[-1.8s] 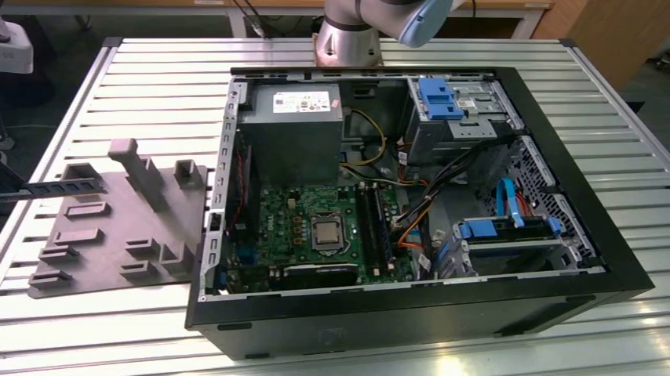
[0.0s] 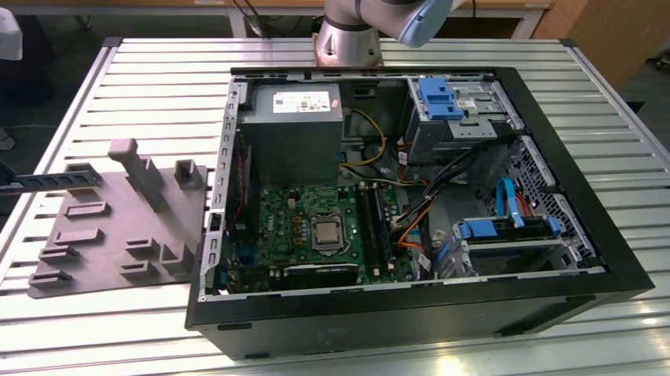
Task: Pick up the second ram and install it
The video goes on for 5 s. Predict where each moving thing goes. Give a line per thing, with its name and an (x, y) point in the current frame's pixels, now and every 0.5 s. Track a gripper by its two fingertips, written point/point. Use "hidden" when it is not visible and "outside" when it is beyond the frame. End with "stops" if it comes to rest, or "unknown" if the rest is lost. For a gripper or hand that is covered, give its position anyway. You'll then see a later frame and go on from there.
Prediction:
RAM stick: (36, 183) (35, 181) (34, 179) (33, 178) (33, 176) (29, 175) (26, 173) (24, 172) (22, 170) stops
gripper: (3, 189)/(2, 190) (1, 187)/(0, 189) outside outside outside outside outside outside outside stops

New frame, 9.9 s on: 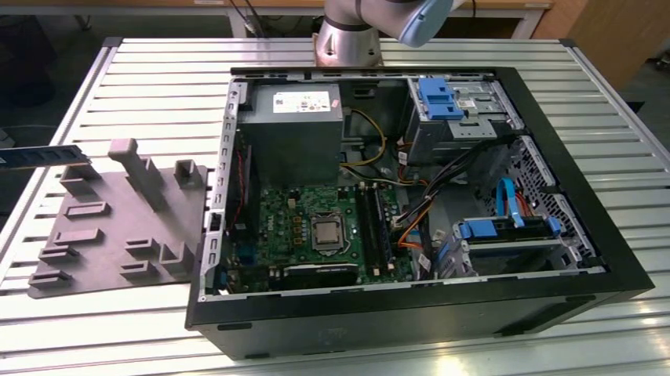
RAM stick: (21, 158) (22, 158) (24, 158) (26, 158) (28, 158) (30, 158) (31, 158) (33, 158) (35, 158) (37, 158) (40, 158)
gripper: outside outside outside outside outside outside outside outside outside (2, 163)/(2, 165) (7, 163)/(6, 164)

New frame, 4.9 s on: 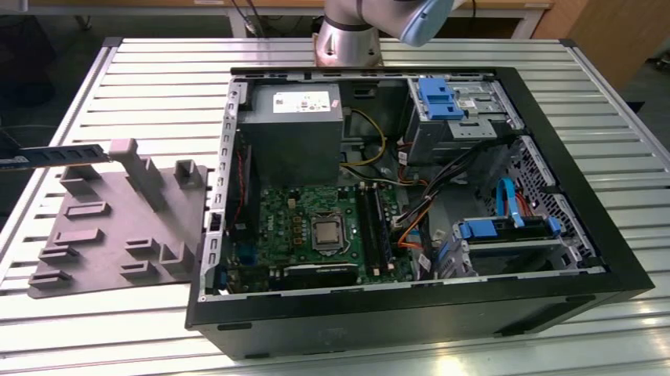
RAM stick: (40, 158) (43, 157) (46, 157) (48, 157) (51, 157) (53, 157) (56, 157) (59, 157) (63, 157) (67, 157) (72, 157)
gripper: (6, 163)/(5, 164) (10, 163)/(9, 164) (13, 163)/(13, 164) (16, 162)/(15, 164) (19, 162)/(19, 164) (22, 162)/(21, 164) (25, 162)/(24, 164) (28, 162)/(28, 163) (33, 162)/(32, 163) (38, 161)/(37, 163) (42, 161)/(42, 163)

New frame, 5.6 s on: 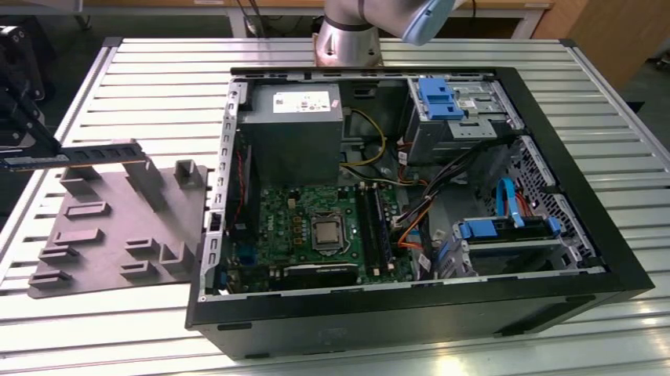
RAM stick: (76, 157) (80, 157) (84, 156) (87, 156) (91, 156) (95, 156) (99, 156) (104, 156) (108, 155) (111, 155) (114, 155)
gripper: (48, 161)/(47, 163) (52, 161)/(51, 162) (55, 161)/(54, 162) (58, 161)/(57, 162) (62, 160)/(61, 162) (67, 160)/(67, 162) (73, 160)/(73, 161) (78, 160)/(78, 161) (83, 160)/(83, 161) (87, 159)/(87, 161) (90, 159)/(90, 161)

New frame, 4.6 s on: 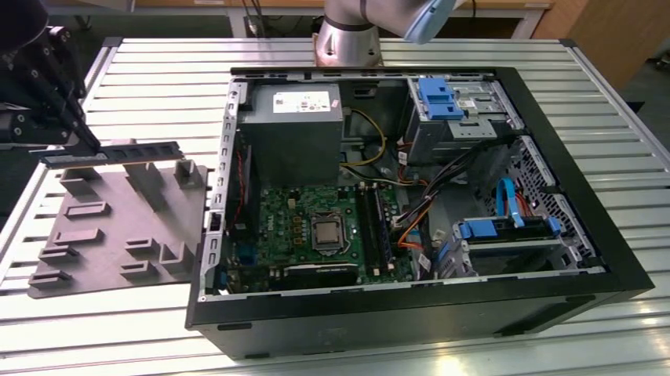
RAM stick: (112, 155) (115, 155) (118, 155) (121, 155) (125, 155) (128, 154) (131, 154) (135, 154) (138, 154) (141, 154) (144, 154)
gripper: (88, 159)/(87, 161) (91, 159)/(90, 161) (94, 159)/(93, 161) (97, 159)/(97, 160) (101, 159)/(101, 160) (105, 159)/(105, 160) (110, 158)/(109, 160) (113, 158)/(113, 160) (117, 158)/(116, 160) (120, 158)/(120, 159) (124, 158)/(124, 159)

